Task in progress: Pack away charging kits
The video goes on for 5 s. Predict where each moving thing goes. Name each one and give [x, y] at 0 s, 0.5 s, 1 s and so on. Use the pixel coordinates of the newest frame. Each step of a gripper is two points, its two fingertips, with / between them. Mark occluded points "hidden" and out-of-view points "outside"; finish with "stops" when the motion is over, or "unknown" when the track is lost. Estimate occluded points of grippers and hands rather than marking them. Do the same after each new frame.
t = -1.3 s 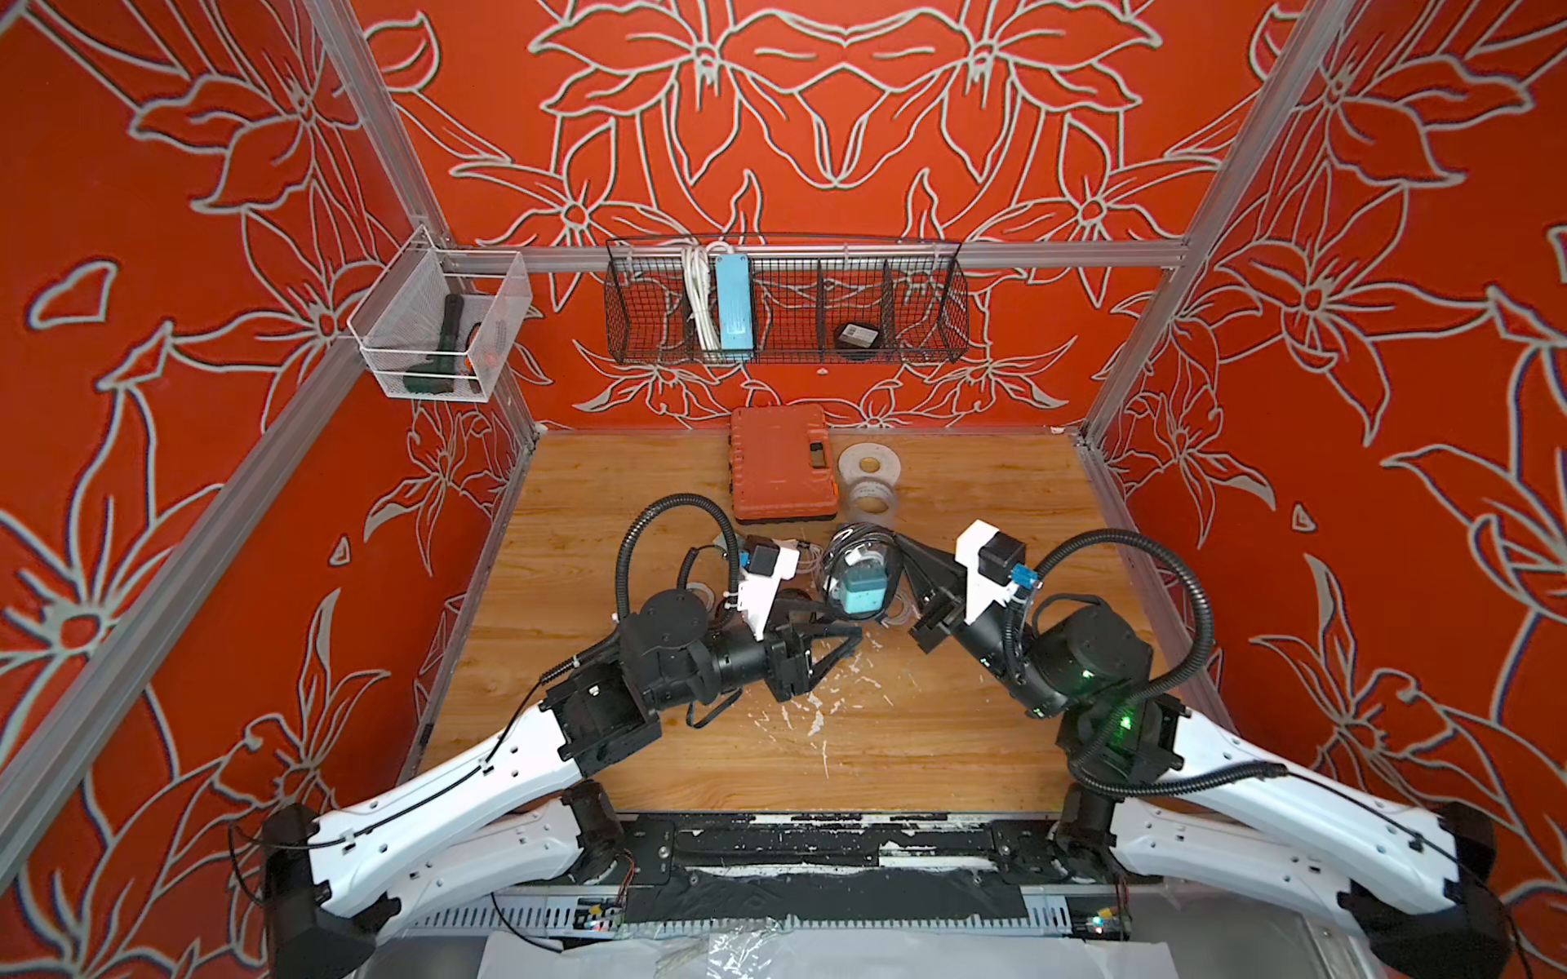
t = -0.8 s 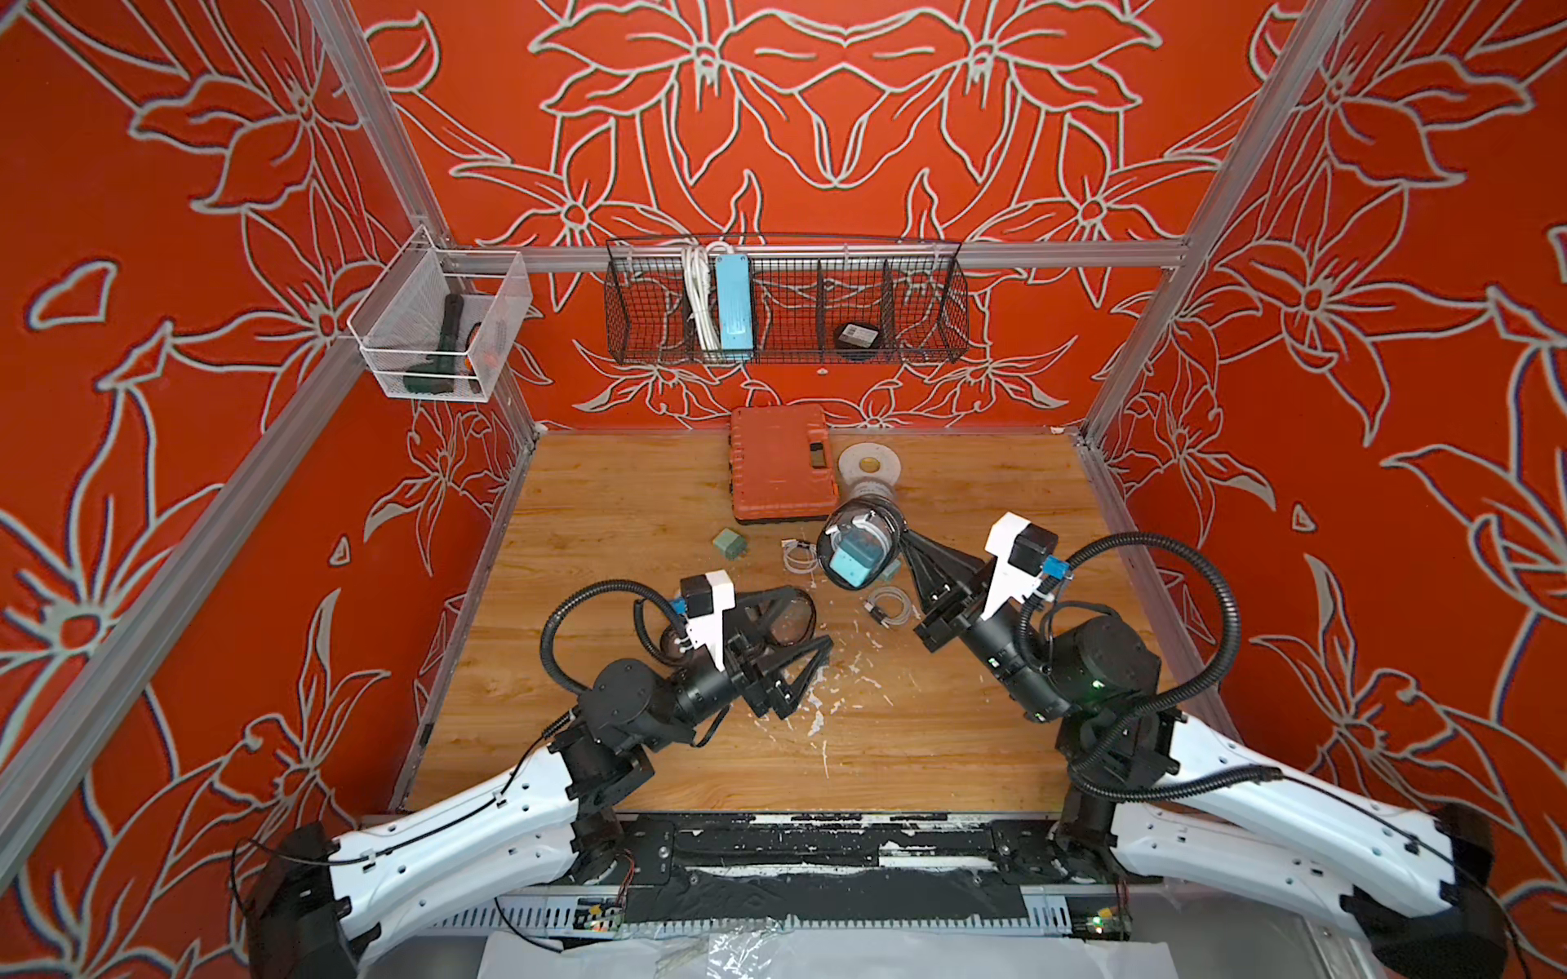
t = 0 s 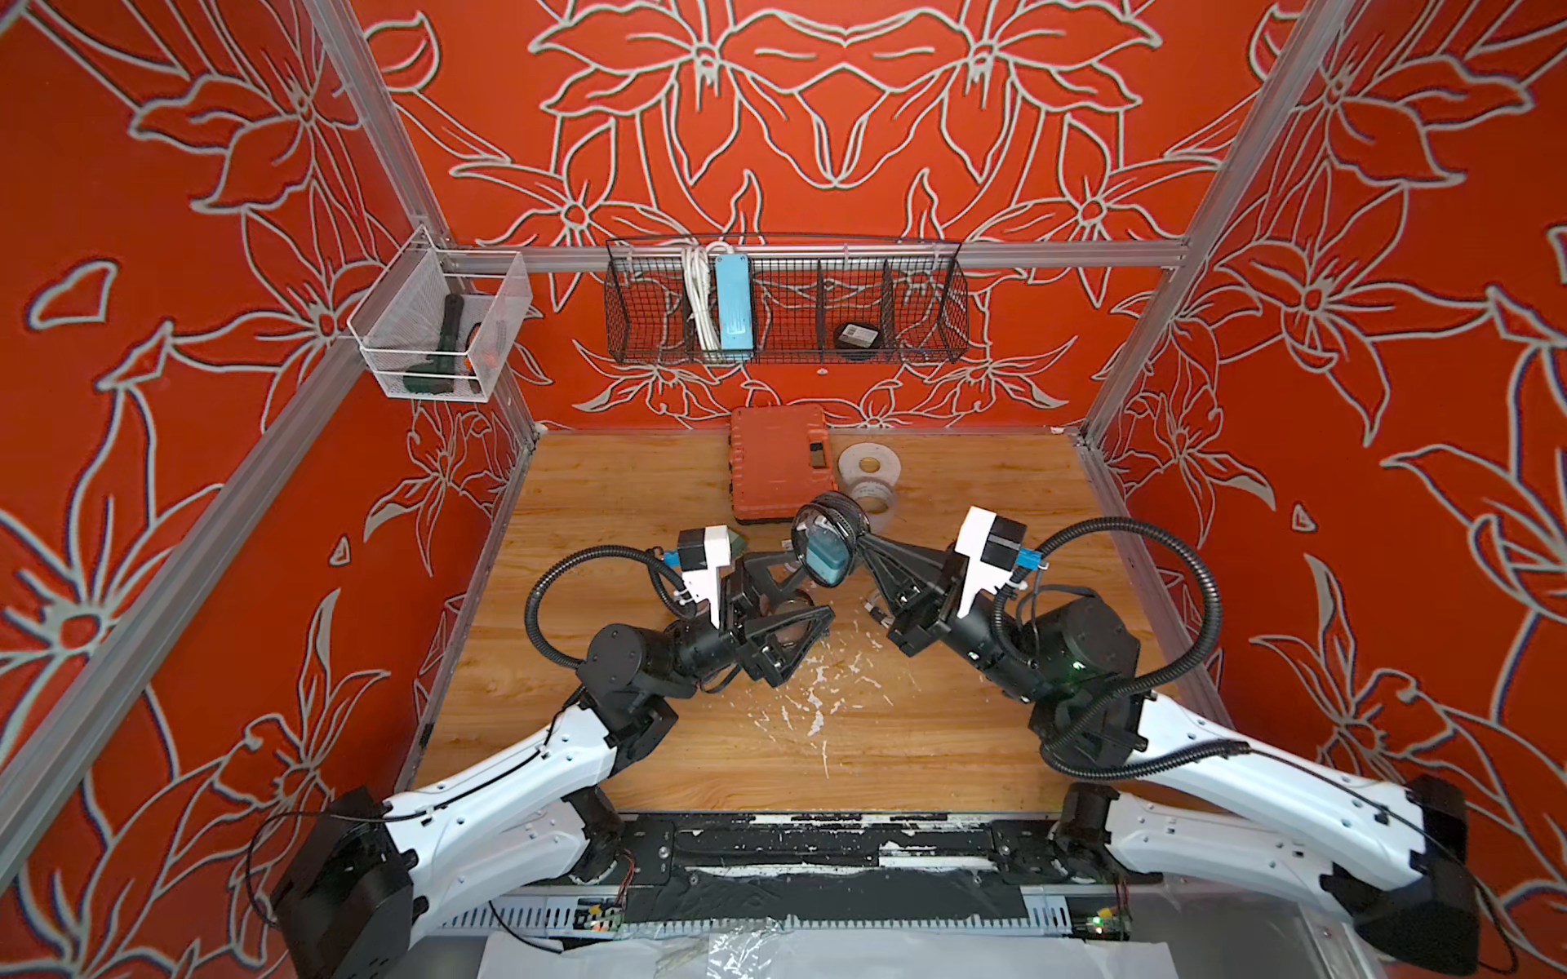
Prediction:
left gripper: [806, 560]/[832, 612] [807, 558]/[832, 601] [809, 556]/[832, 591] [810, 553]/[832, 580] [823, 563]/[832, 575] [810, 553]/[825, 563] [812, 546]/[825, 556] [813, 547]/[827, 557] [812, 556]/[826, 565] [811, 569]/[823, 577] [822, 587]/[831, 596]
right gripper: [859, 534]/[859, 543] [865, 529]/[864, 539] [871, 525]/[869, 535] [877, 521]/[874, 531] [874, 531]/[874, 541] [859, 504]/[859, 514] [862, 498]/[862, 508] [862, 495]/[862, 505] [860, 503]/[860, 512] [857, 518]/[857, 525] [855, 536]/[855, 543]

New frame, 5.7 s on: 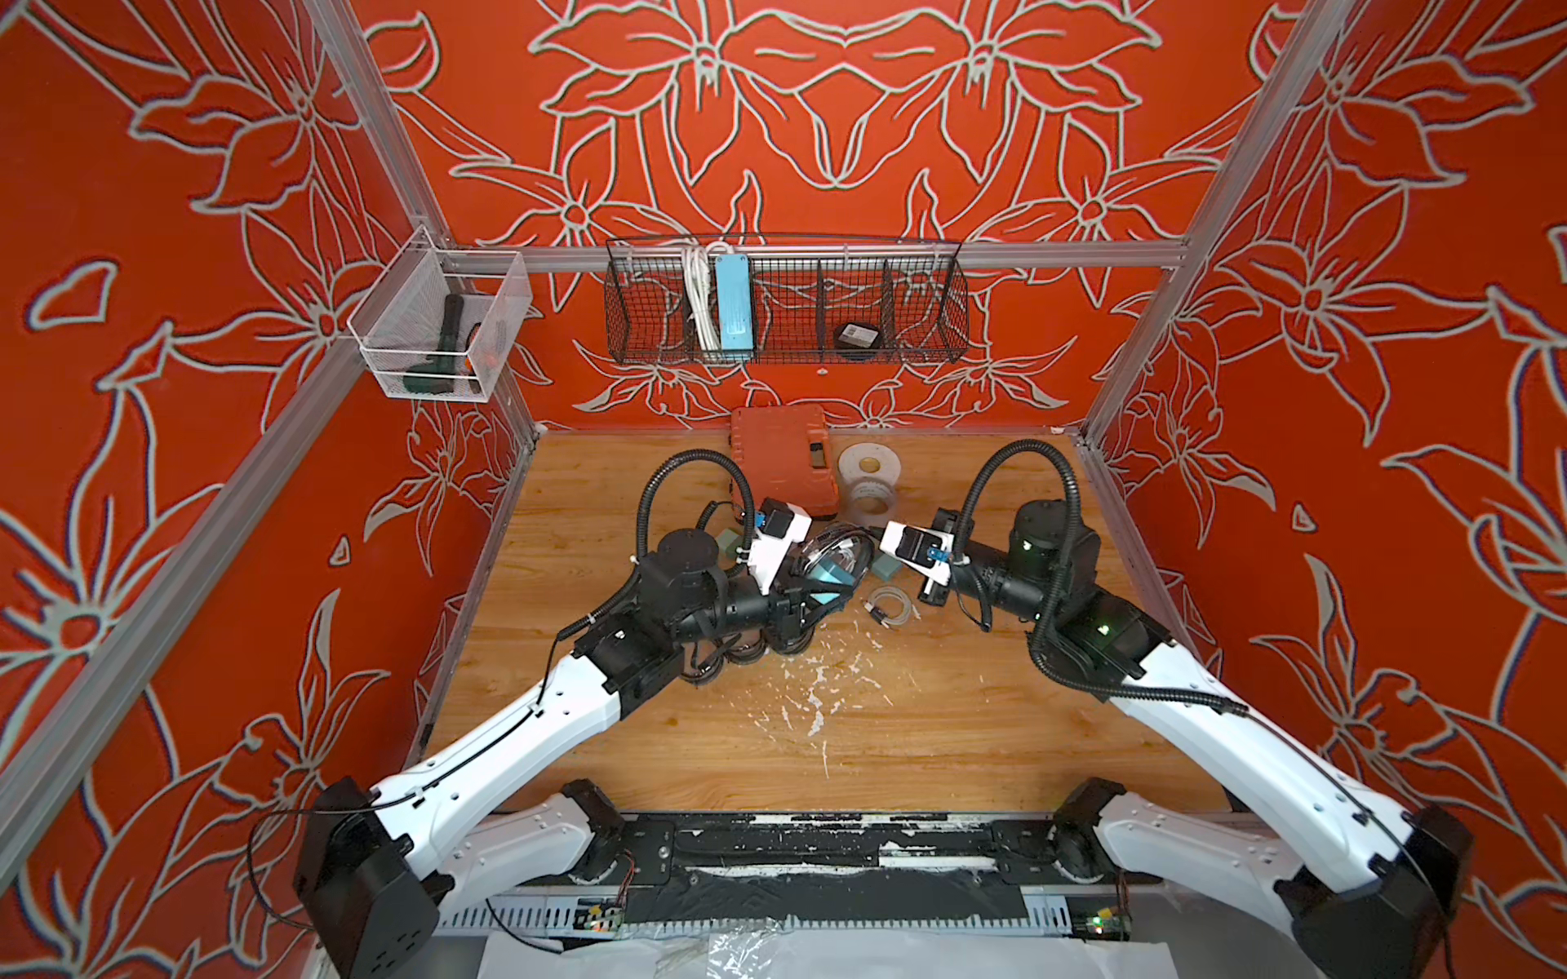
black-rimmed clear pouch packed with a teal charger: [835, 565] [841, 570] [847, 570] [854, 573] [854, 583] [859, 578] [852, 573] [832, 554] [819, 534] [808, 526] [806, 543]
left gripper: [832, 587]/[840, 597] [840, 590]/[847, 600] [847, 590]/[854, 600] [857, 592]/[864, 602] [859, 602]/[867, 612] [864, 596]/[871, 607] [863, 590]/[873, 603] [843, 583]/[857, 595] [823, 570]/[837, 579] [815, 546]/[828, 556] [813, 563]/[823, 573]
right gripper: [864, 529]/[864, 536] [869, 530]/[869, 538] [874, 526]/[874, 536] [877, 526]/[877, 536] [874, 538]/[874, 546] [880, 531]/[881, 540] [874, 525]/[876, 535] [858, 505]/[860, 515] [851, 483]/[851, 493] [842, 480]/[842, 489] [840, 494]/[840, 504]

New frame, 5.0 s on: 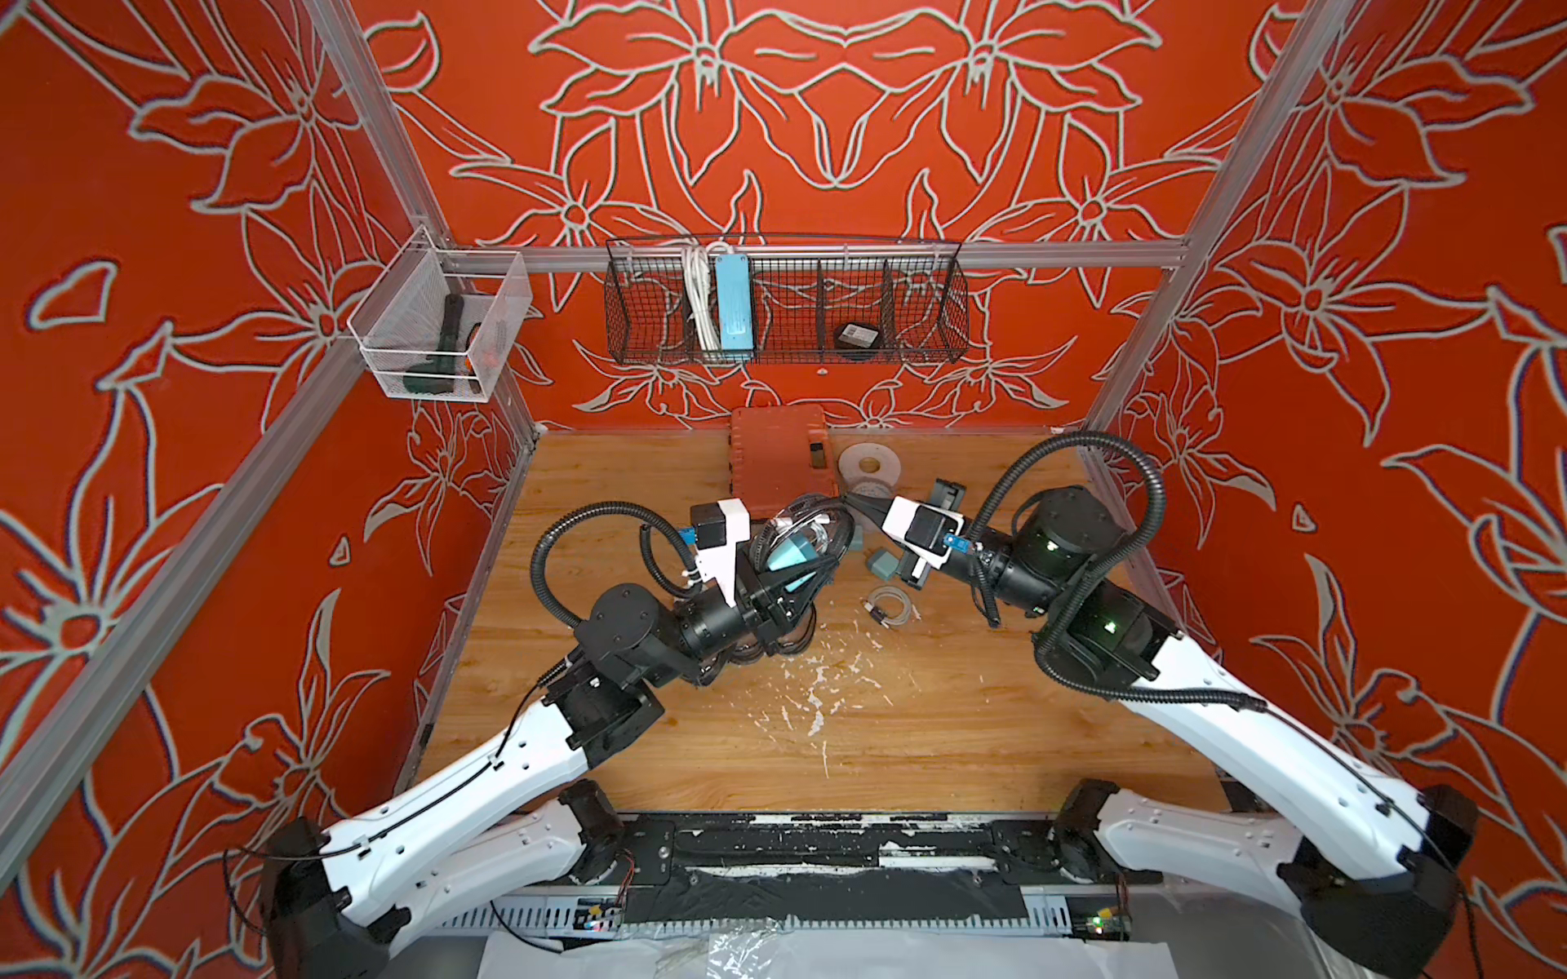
black-rimmed clear pouch packed with a teal charger: [806, 543] [821, 551] [837, 558] [727, 526] [639, 551] [616, 569] [613, 579] stops
left gripper: [813, 563]/[823, 573] [829, 568]/[839, 578] [845, 573]/[854, 583] [730, 531]/[737, 543] [636, 558]/[645, 568] [613, 571]/[623, 581] [610, 567]/[614, 584] [614, 559]/[622, 585] [728, 595]/[736, 630] [819, 606]/[821, 637] [864, 615]/[853, 640]
right gripper: [840, 494]/[840, 504] [846, 508]/[846, 518] [852, 521]/[852, 531] [899, 482]/[854, 558] [921, 566]/[922, 623] [953, 581]/[955, 636] [964, 562]/[960, 609] [971, 572]/[966, 618] [966, 563]/[961, 604] [955, 547]/[952, 588] [952, 545]/[950, 585]

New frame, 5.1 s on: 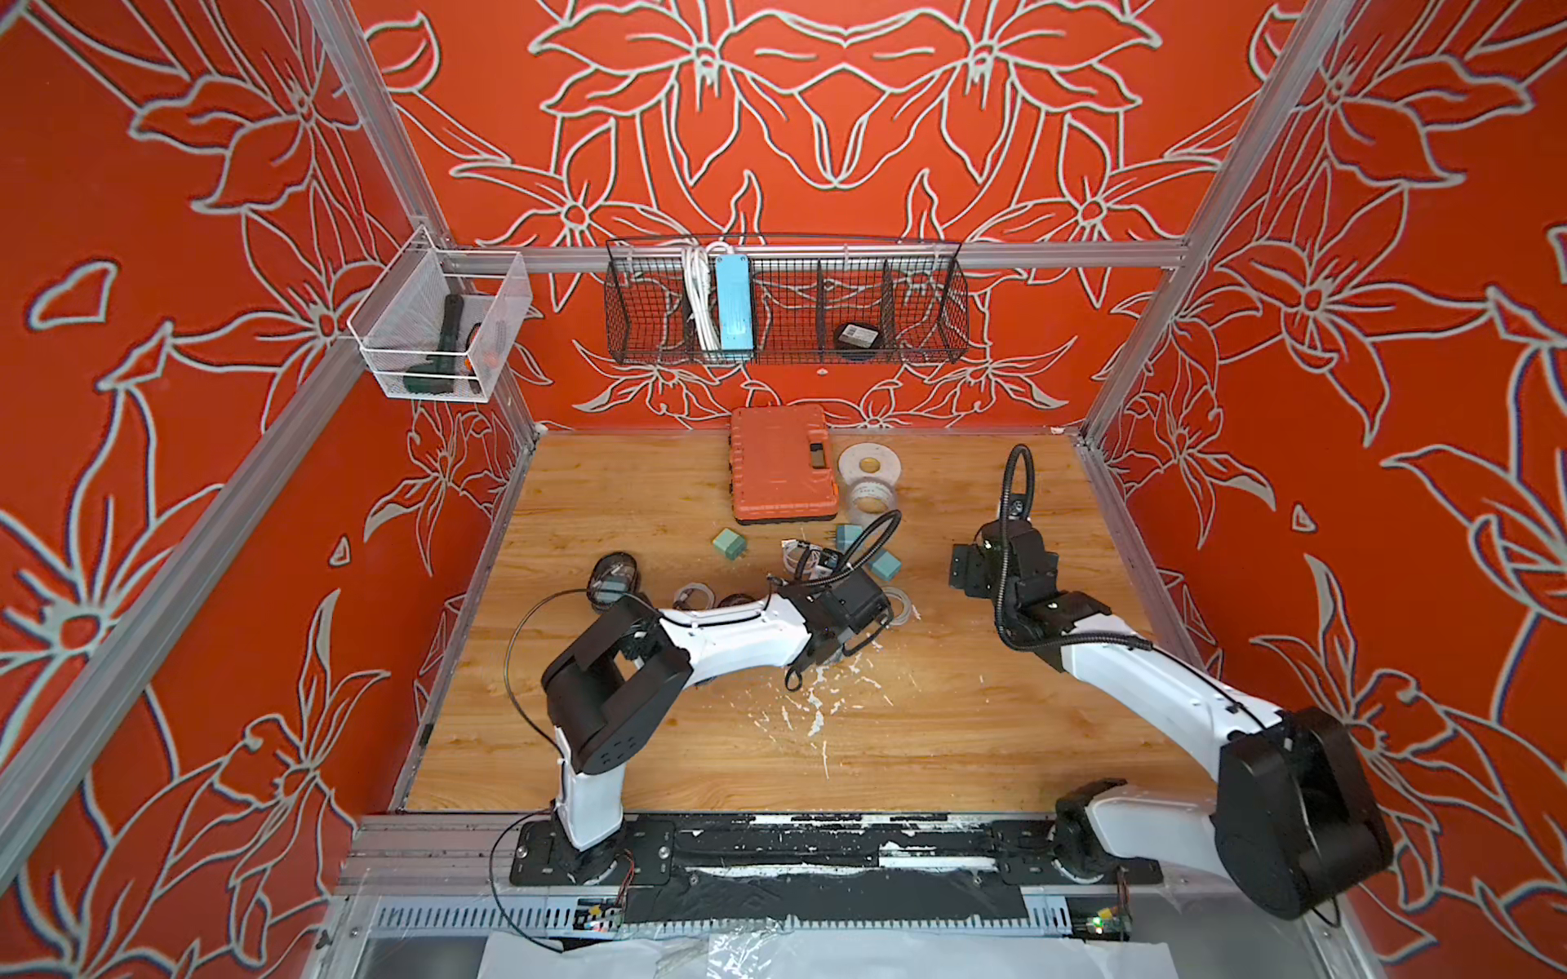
coiled white cable: [889, 607] [889, 607] [889, 607] [889, 607] [889, 607] [889, 607] [889, 607] [850, 611] [834, 615] stops
left gripper: [872, 617]/[857, 641] [884, 617]/[865, 640] [891, 609]/[869, 631] [855, 604]/[835, 628] [828, 603]/[814, 629] [828, 604]/[815, 629] [813, 609]/[803, 631] stops
right gripper: [952, 546]/[950, 585] [952, 546]/[950, 585] [952, 546]/[950, 585] [938, 558]/[938, 598] [903, 576]/[907, 609] [877, 586]/[884, 609] [889, 600]/[896, 614] [864, 606]/[868, 622] [845, 607]/[848, 624] [830, 608]/[832, 625] [828, 607]/[834, 629]

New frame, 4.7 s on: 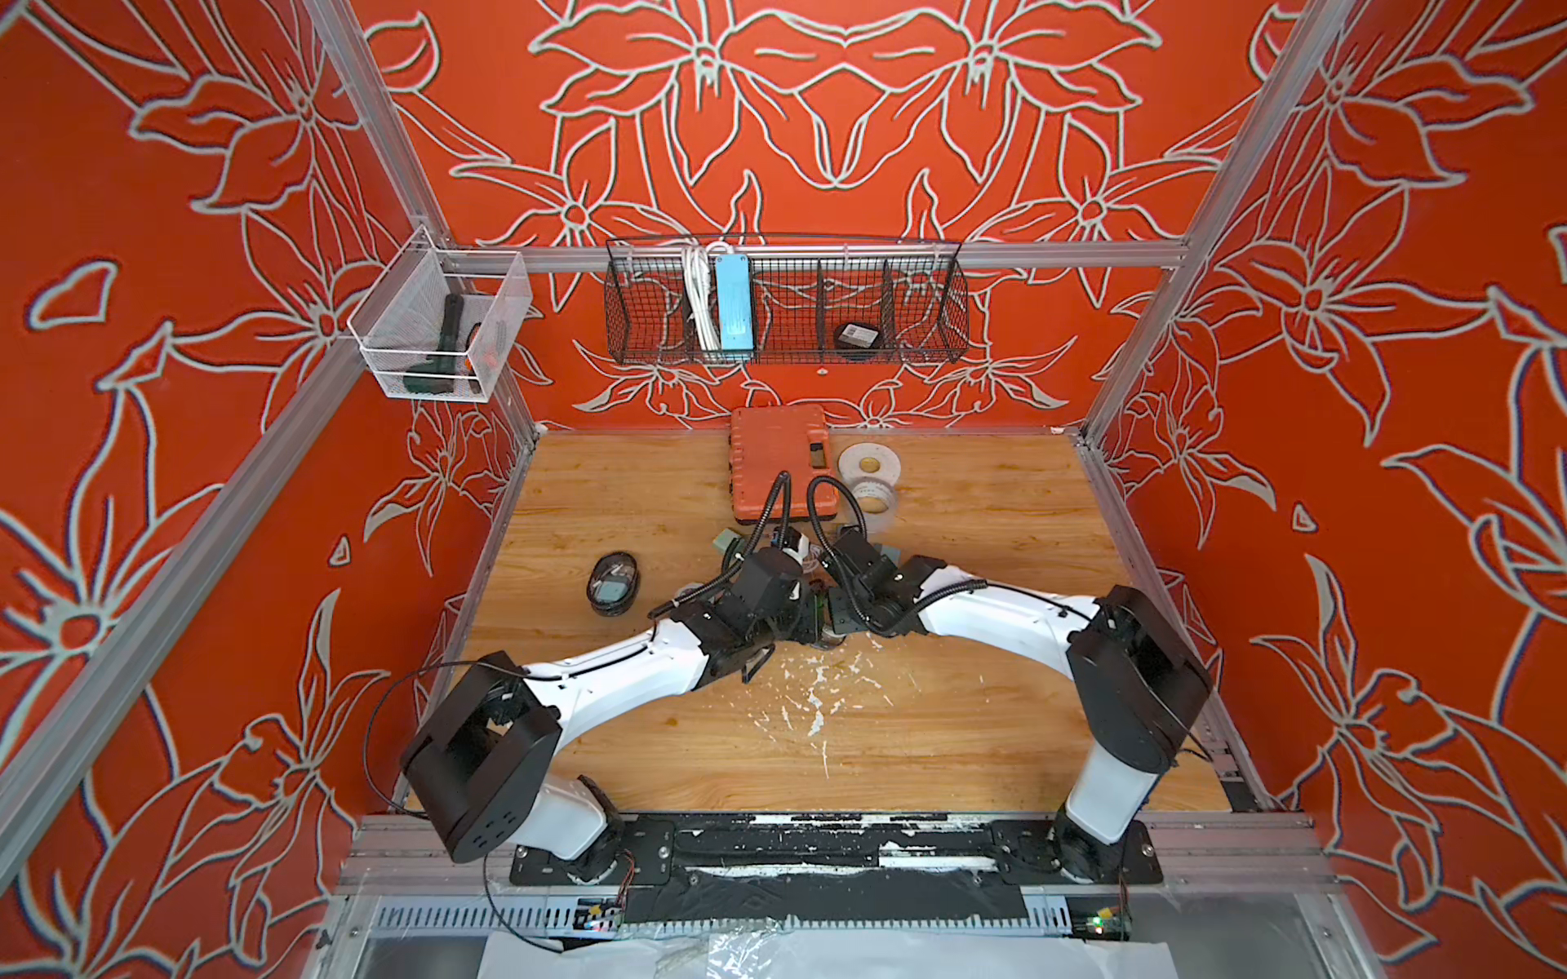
teal charger cube: [884, 563] [884, 563] hidden hidden hidden hidden hidden hidden hidden [877, 612] hidden
right gripper: [830, 609]/[832, 627] [826, 605]/[834, 631] [829, 599]/[838, 629] [834, 591]/[842, 627] [836, 568]/[844, 603] [837, 541]/[847, 573] [845, 553]/[854, 581] [857, 560]/[864, 583] [865, 585]/[874, 612] [863, 606]/[872, 637] [819, 611]/[827, 643]

